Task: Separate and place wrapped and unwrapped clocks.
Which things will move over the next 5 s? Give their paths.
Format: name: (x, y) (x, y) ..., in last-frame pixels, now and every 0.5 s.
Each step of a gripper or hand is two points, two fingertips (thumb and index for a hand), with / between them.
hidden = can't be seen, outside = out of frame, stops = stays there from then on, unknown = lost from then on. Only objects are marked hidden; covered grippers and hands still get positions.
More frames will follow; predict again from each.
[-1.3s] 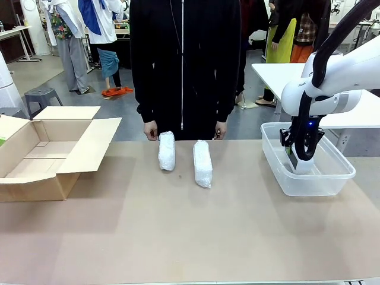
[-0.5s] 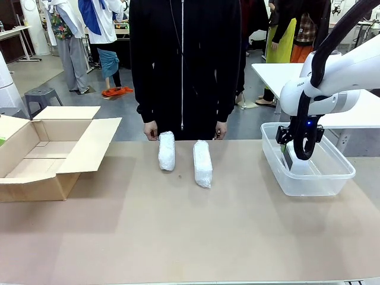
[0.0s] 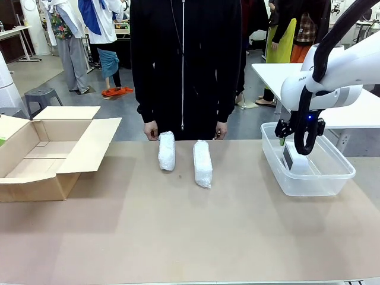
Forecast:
robot's right gripper: (308, 143)/(283, 143) (313, 128)/(287, 128) (315, 117)/(288, 117) (315, 116)/(288, 116) (316, 116)/(289, 116) (316, 116)/(289, 116) (316, 116)/(289, 116) (316, 116)/(289, 116) (316, 116)/(289, 117) (316, 113)/(291, 116) (313, 114)/(296, 116)

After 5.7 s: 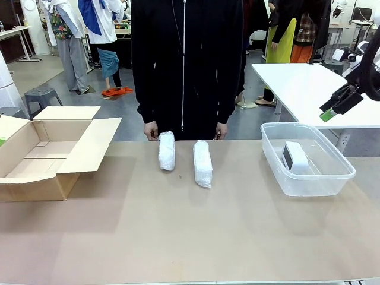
hand on the left: (157, 138)/(154, 140) (156, 138)/(153, 140) (156, 138)/(153, 140) (156, 138)/(153, 140) (157, 132)/(155, 135) (171, 116)/(168, 122) (194, 112)/(190, 130) (196, 111)/(192, 128) (196, 112)/(191, 130) (195, 112)/(190, 129) (193, 110)/(189, 127)
hand on the right: (217, 137)/(219, 140) (216, 137)/(218, 140) (216, 137)/(218, 139) (216, 137)/(218, 139) (216, 137)/(218, 139) (216, 136)/(218, 139) (220, 134)/(221, 137) (223, 132)/(225, 135) (224, 133)/(225, 135) (221, 136)/(223, 138) (217, 135)/(218, 138)

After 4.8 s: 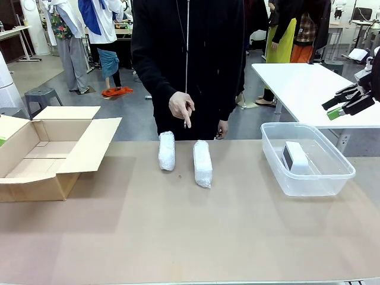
robot's left gripper: (3, 142)/outside (3, 141)/outside (14, 133)/(6, 118) (41, 126)/(27, 115) (72, 124)/(54, 115) (107, 121)/(84, 115) (131, 118)/(107, 115) (136, 120)/(112, 116) (135, 119)/(111, 116) (135, 119)/(111, 116) (151, 118)/(127, 118)

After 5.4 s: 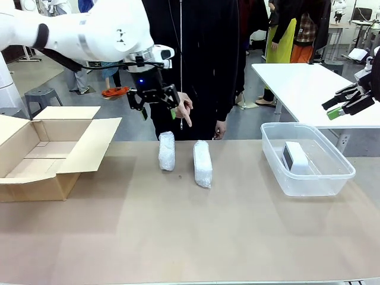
hand on the left: (192, 109)/(191, 126) (191, 110)/(190, 127) (190, 111)/(189, 128) (189, 112)/(188, 129) (189, 112)/(188, 129) (189, 112)/(188, 129) (189, 111)/(187, 128) (188, 111)/(186, 128) (188, 110)/(185, 128) (187, 110)/(184, 127) (178, 106)/(175, 118)
robot's left gripper: (175, 117)/(149, 119) (195, 123)/(169, 124) (206, 131)/(180, 132) (208, 140)/(184, 141) (211, 145)/(187, 146) (213, 151)/(189, 152) (213, 155)/(190, 155) (208, 157)/(195, 157) (202, 158)/(199, 158) (206, 158)/(194, 157) (202, 155)/(200, 155)

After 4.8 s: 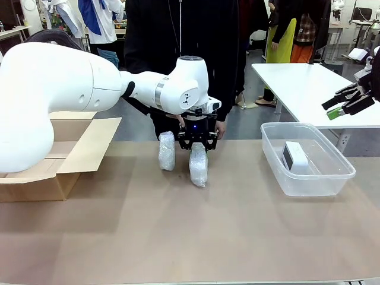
bubble-wrapped clock: (198, 163) (199, 157) (195, 140) (191, 132) (191, 134) (191, 134) (191, 134) (191, 134) (191, 134) (182, 133) (166, 135)
hand on the left: (186, 109)/(183, 126) (164, 101)/(161, 105) (152, 130)/(149, 133) (154, 135)/(153, 138) stops
robot's left gripper: (202, 157)/(198, 157) (207, 150)/(197, 150) (200, 134)/(198, 134) (202, 126)/(190, 124) (203, 128)/(189, 125) (203, 128)/(189, 125) (203, 128)/(189, 125) (203, 128)/(189, 125) (202, 128)/(189, 126) (194, 127)/(180, 124) (178, 131)/(164, 127)

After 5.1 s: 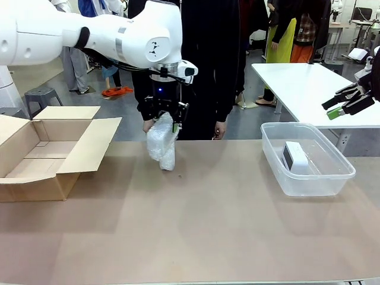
bubble-wrapped clock: (162, 136) (141, 135) (119, 138) (97, 142) (80, 140) (66, 135) (55, 133) (49, 133) (46, 133) stops
robot's left gripper: (173, 131)/(160, 127) (153, 129)/(139, 126) (131, 131)/(116, 129) (107, 132)/(90, 133) (87, 132)/(70, 134) (72, 128)/(55, 131) (67, 123)/(50, 125) (60, 123)/(44, 124) (60, 125)/(44, 125) (60, 125)/(44, 125) (58, 132)/(42, 131)

